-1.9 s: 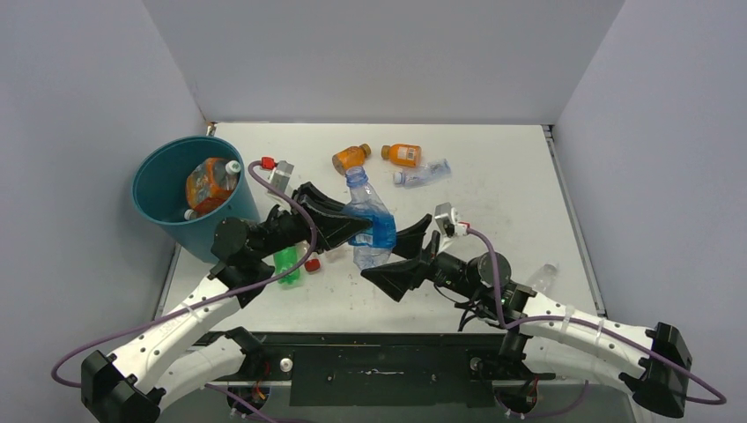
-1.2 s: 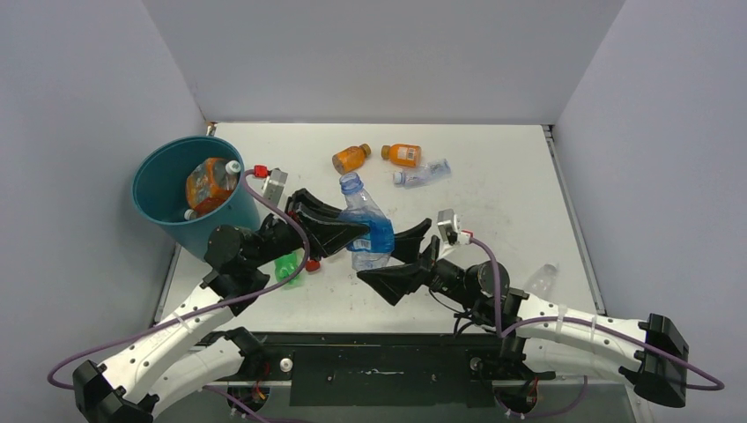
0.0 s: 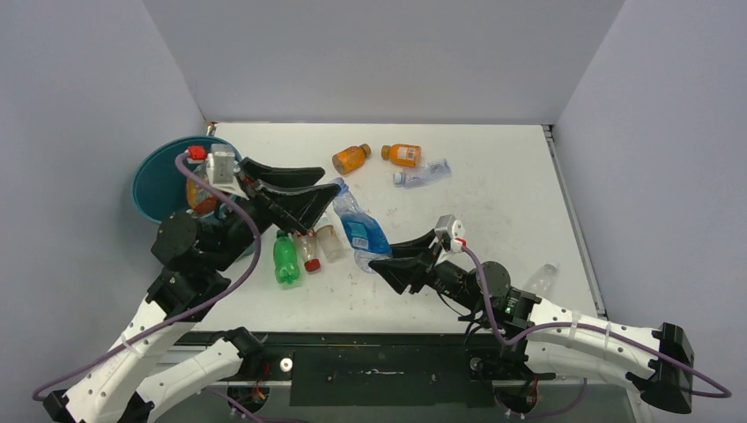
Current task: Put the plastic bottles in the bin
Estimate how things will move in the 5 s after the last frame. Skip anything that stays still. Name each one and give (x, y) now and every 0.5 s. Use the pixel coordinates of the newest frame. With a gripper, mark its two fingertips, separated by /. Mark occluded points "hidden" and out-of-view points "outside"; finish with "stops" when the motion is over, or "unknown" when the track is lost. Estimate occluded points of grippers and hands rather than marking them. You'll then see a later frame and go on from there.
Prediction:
crushed bottle with blue label: (361, 229) (352, 227) (292, 205) (205, 173) (204, 178) (208, 183) (209, 182) (211, 196) (212, 201) hidden (213, 208)
robot's left gripper: (325, 169)/(339, 182) (348, 185)/(355, 189) (254, 142)/(268, 142) (149, 129)/(165, 119) (162, 154)/(174, 145) (174, 162)/(185, 153) (182, 164)/(194, 156) (195, 179)/(206, 172) (184, 181)/(197, 175) (184, 194)/(221, 175) (205, 138)/(250, 129)
robot's right gripper: (371, 260)/(378, 248) (371, 260)/(379, 249) (369, 268)/(389, 240) (370, 267)/(390, 240) (369, 273)/(388, 245) (369, 275)/(388, 249) (369, 276)/(388, 250) (370, 277)/(388, 250) (366, 276)/(385, 249) (368, 275)/(386, 248) (373, 269)/(395, 245)

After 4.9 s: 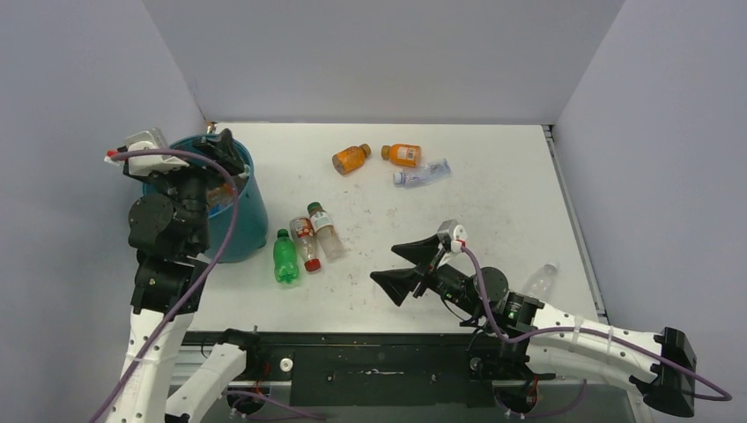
coffee bottle with green cap: (326, 233) (326, 233) (326, 233) (325, 232) (327, 233) (344, 240) (362, 241) (382, 241) (381, 244) (381, 247) (308, 209)
robot's left gripper: (186, 143)/(230, 129) (311, 202)/(343, 213) (293, 201)/(326, 210) (278, 206)/(312, 213) (277, 205)/(312, 212) (277, 205)/(312, 212) (316, 205)/(335, 213) (349, 211)/(357, 219) (360, 213)/(368, 219) (368, 215)/(373, 218) (341, 195)/(350, 200)
robot's right gripper: (372, 272)/(392, 247) (391, 239)/(419, 233) (335, 252)/(359, 241) (314, 245)/(339, 235) (320, 243)/(336, 236) (349, 259)/(363, 253) (366, 267)/(379, 254) (379, 264)/(391, 251) (376, 267)/(388, 253) (374, 269)/(387, 255) (367, 271)/(391, 245)

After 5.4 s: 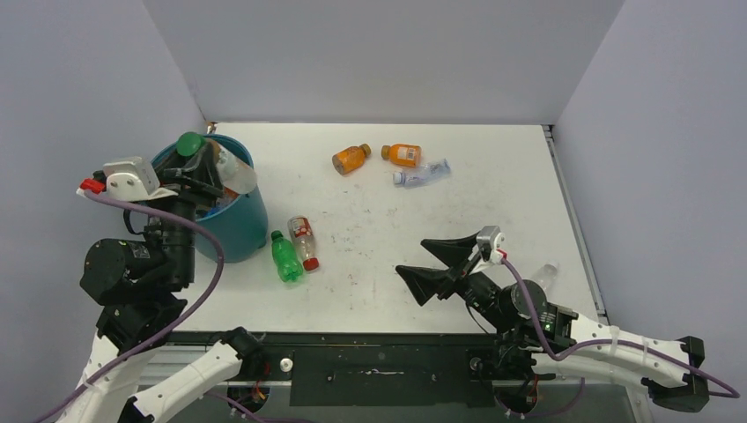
coffee bottle with green cap: (221, 165) (208, 191) hidden hidden hidden hidden (196, 211) stops
robot's left gripper: (189, 142)/(209, 140) (159, 146)/(179, 139) (161, 171)/(178, 163) (180, 198)/(195, 190) (176, 202)/(199, 188) (164, 170)/(209, 149) (304, 172)/(343, 194) (323, 220)/(354, 241) (315, 217)/(346, 236) (327, 222)/(357, 242) (319, 219)/(351, 237)
robot's right gripper: (396, 266)/(419, 241) (386, 272)/(412, 250) (390, 271)/(416, 250) (393, 270)/(420, 250) (391, 272)/(419, 252) (395, 262)/(425, 244) (449, 195)/(482, 203) (527, 219)/(551, 245) (508, 225)/(536, 248) (438, 208)/(467, 220) (519, 199)/(542, 223)

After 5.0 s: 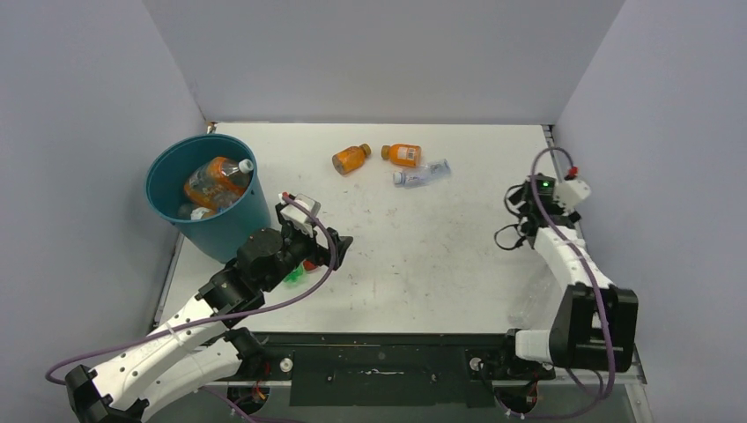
clear bottle with blue and white cap: (532, 293) (532, 293) (532, 293) (524, 293) (501, 285) (439, 272) (418, 282) (404, 261) (367, 262) (361, 260) (353, 249)
robot's left gripper: (319, 219)/(351, 237) (320, 221)/(351, 239) (321, 221)/(351, 238) (322, 221)/(352, 237) (323, 220)/(353, 237) (332, 218)/(360, 235) (357, 228)/(376, 250) (365, 236)/(376, 266) (370, 241)/(379, 271) (374, 252)/(377, 265) (367, 235)/(370, 248)
robot's right gripper: (521, 199)/(544, 224) (558, 247)/(581, 276) (539, 261)/(563, 287) (520, 265)/(546, 289) (505, 257)/(520, 269) (421, 238)/(436, 236) (396, 265)/(408, 254) (399, 229)/(406, 221) (360, 234)/(363, 225) (352, 247)/(363, 227) (368, 284)/(381, 256)

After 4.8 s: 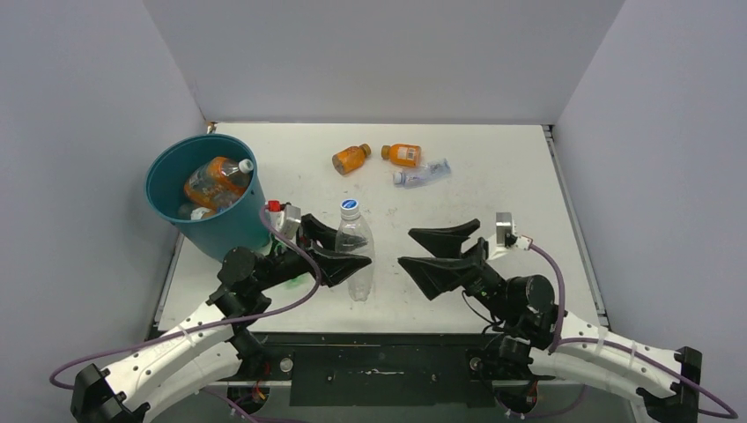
clear bottle with blue and white cap: (355, 251) (352, 247) (349, 243) (353, 240) (364, 236) (360, 239) (340, 238) (254, 204) hidden hidden hidden
robot's left gripper: (367, 242)/(370, 256) (368, 233)/(370, 246) (362, 236)/(364, 250) (358, 231)/(365, 259) (321, 191)/(340, 221) (348, 184)/(373, 203) (346, 190)/(354, 197) (196, 144)/(214, 144) (163, 131)/(179, 126) (186, 156)/(199, 151) (189, 179)/(201, 172)
robot's right gripper: (398, 257)/(407, 230) (341, 307)/(360, 275) (341, 287)/(363, 257) (344, 284)/(359, 262) (355, 279)/(371, 257) (353, 283)/(369, 261) (348, 291)/(372, 261) (366, 278)/(391, 251) (356, 290)/(380, 262) stops

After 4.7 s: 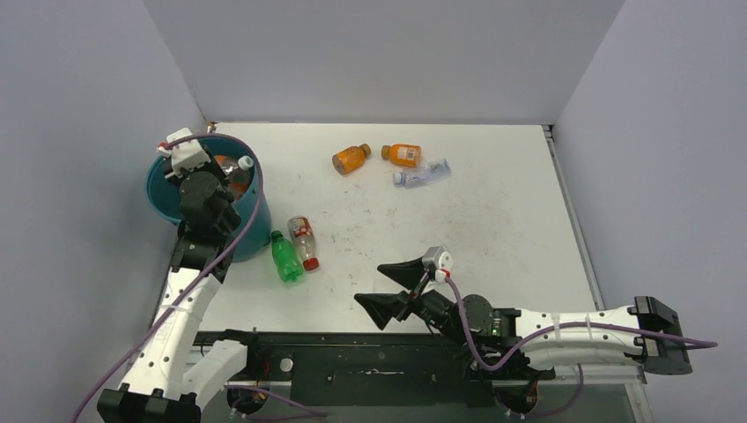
large bottle with orange label: (221, 180) (221, 181) (222, 182) (222, 183) (222, 185) (226, 191) (228, 194) (228, 194) (228, 194) hidden (230, 194)
robot's left gripper: (187, 163)/(200, 157) (183, 169)/(196, 163) (198, 183)/(210, 177) (193, 189)/(203, 181) (175, 171)/(188, 164) (152, 145)/(166, 138) (183, 147)/(195, 141) (188, 168)/(197, 160) (174, 171)/(209, 146) (214, 139)/(258, 130) (306, 203)/(340, 216)
robot's right gripper: (356, 294)/(377, 266) (355, 294)/(377, 267) (359, 294)/(380, 267) (360, 295)/(381, 267) (364, 293)/(384, 266) (361, 296)/(382, 268) (359, 297)/(381, 270) (363, 298)/(385, 271) (364, 298)/(385, 271) (367, 288)/(392, 264) (425, 212)/(454, 218)

